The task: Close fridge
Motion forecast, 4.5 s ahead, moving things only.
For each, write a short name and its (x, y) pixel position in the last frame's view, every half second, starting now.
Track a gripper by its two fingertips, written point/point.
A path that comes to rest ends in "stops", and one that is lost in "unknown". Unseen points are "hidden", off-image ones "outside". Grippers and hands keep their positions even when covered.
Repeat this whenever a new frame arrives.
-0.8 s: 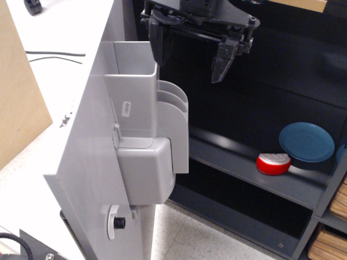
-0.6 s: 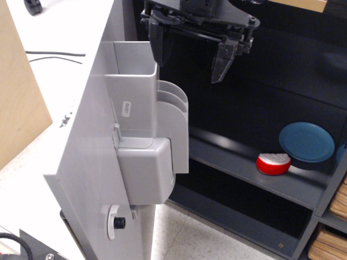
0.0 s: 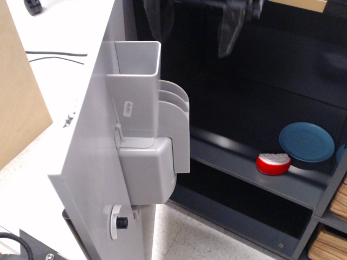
gray toy fridge door: (120, 149) (123, 149) (124, 149) (139, 149) (183, 142) (218, 128) (227, 124) (229, 120) (230, 116) (232, 112)
black robot gripper: (161, 41)/(223, 57) (110, 61)/(176, 84) (47, 103)/(119, 122) (86, 123)/(157, 136) (155, 82)/(221, 83) (192, 61)/(262, 63) (177, 113)/(240, 129) (208, 110)/(265, 125) (239, 108)/(291, 121) (257, 105)/(306, 118)

